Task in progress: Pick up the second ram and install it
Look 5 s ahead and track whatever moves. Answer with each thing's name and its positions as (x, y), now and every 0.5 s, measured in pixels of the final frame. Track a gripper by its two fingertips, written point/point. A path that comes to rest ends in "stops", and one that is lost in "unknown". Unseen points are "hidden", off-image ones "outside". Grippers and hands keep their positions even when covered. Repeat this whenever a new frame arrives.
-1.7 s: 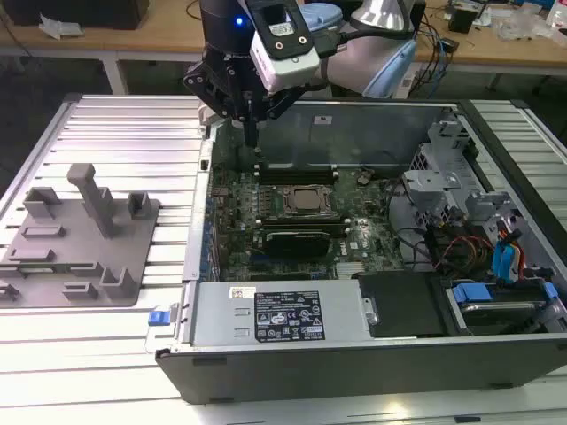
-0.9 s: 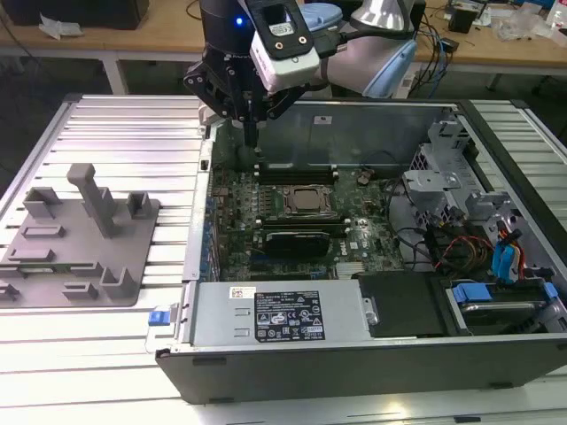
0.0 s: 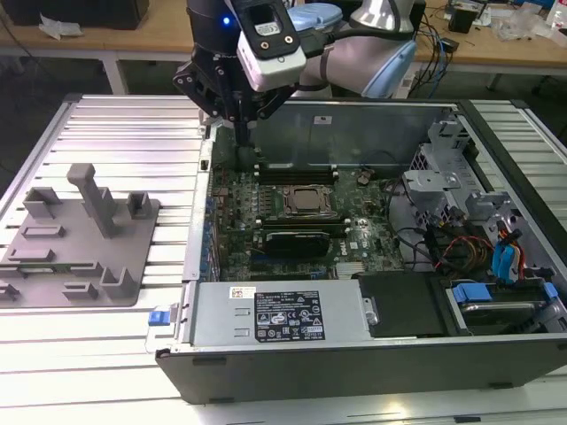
gripper: (238, 159)/(238, 159) (228, 159)/(228, 159) (216, 159)/(216, 159) (202, 160)/(202, 160) (188, 160)/(188, 160) (174, 160)/(174, 160) (162, 161)/(162, 161) (142, 162)/(142, 162) (131, 166)/(131, 166) (123, 171)/(123, 171) (110, 176)/(110, 176)

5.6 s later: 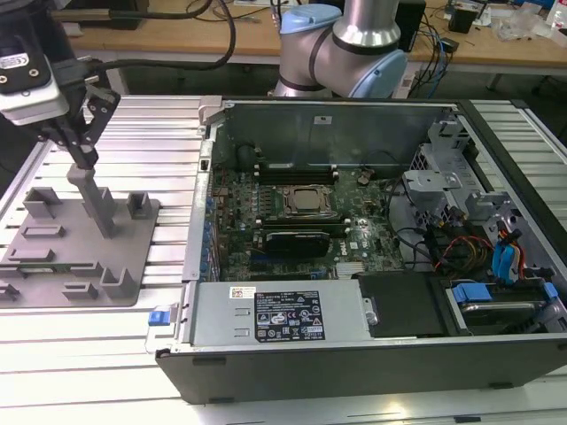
gripper: (91, 183)/(91, 183) (75, 189)/(75, 189) (60, 194)/(60, 194) (45, 201)/(45, 201) (36, 209)/(36, 209) (27, 215)/(27, 215) (20, 220)/(20, 220) (13, 224)/(13, 224) stops

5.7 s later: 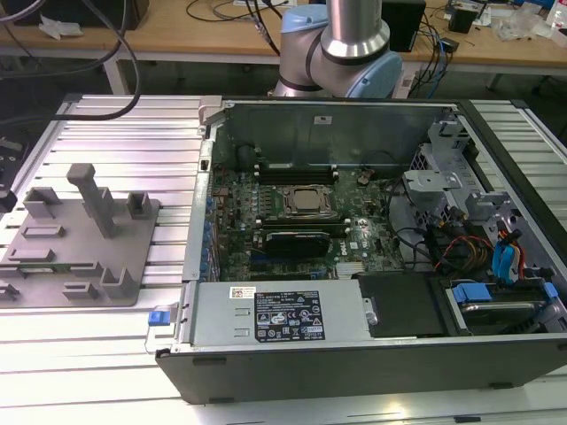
gripper: (11, 226)/(11, 226) (10, 227)/(10, 227) (10, 228)/(10, 228) (10, 229)/(10, 229) (9, 231)/(9, 231) (9, 232)/(9, 232) (9, 233)/(9, 233) (9, 235)/(9, 235) (8, 236)/(8, 236) (10, 236)/(10, 236) (12, 239)/(12, 239)

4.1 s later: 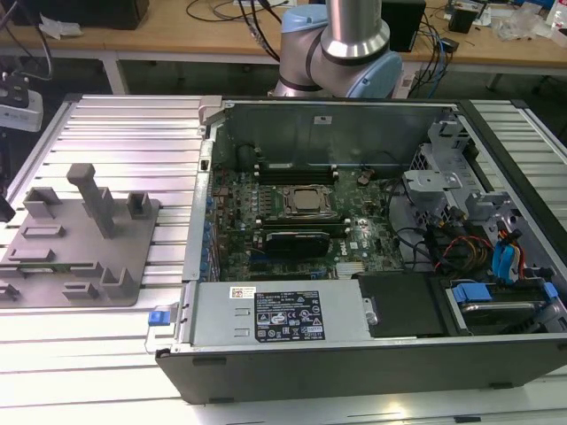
gripper: (9, 236)/(9, 236) (11, 237)/(11, 237) (12, 240)/(12, 240) (15, 243)/(15, 243) (18, 247)/(18, 247) (22, 253)/(22, 253) (25, 259)/(25, 259) (28, 263)/(28, 263) (30, 267)/(30, 267) (31, 272)/(31, 272) (33, 275)/(33, 275)

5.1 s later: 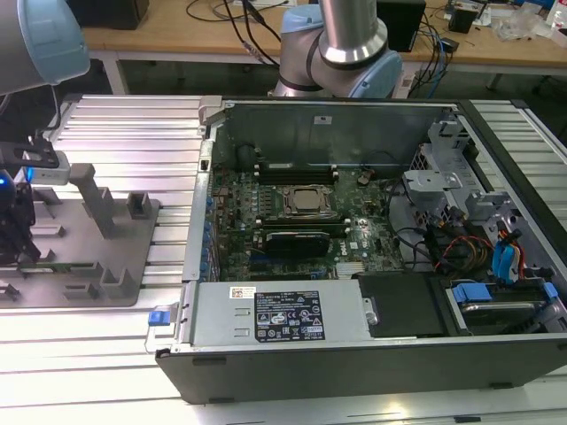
gripper: (33, 275)/(33, 275) (36, 271)/(32, 282) (40, 273)/(36, 284) (41, 276)/(37, 287) (41, 276)/(37, 287) (41, 275)/(37, 286) (41, 275)/(37, 286) (40, 278)/(38, 284) stops

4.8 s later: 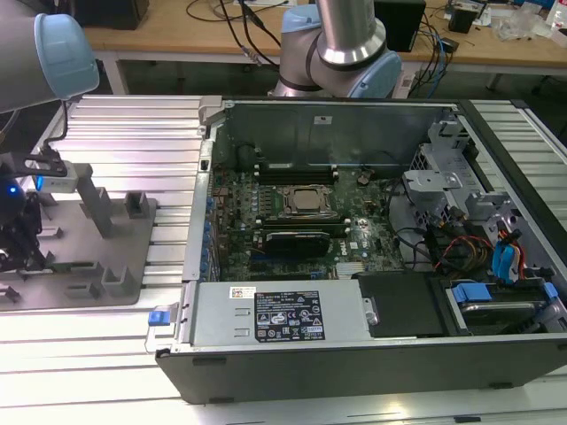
green RAM stick: (47, 269) (42, 263) (35, 253) (26, 242) (23, 238) (20, 234) (16, 228) (12, 220) (7, 212) (4, 205) (2, 200)
gripper: (39, 281)/(39, 281) (33, 274)/(33, 274) (26, 266)/(26, 266) (16, 255)/(16, 255) (13, 252)/(13, 252) (8, 246)/(8, 246) (4, 241)/(4, 241) outside outside outside outside

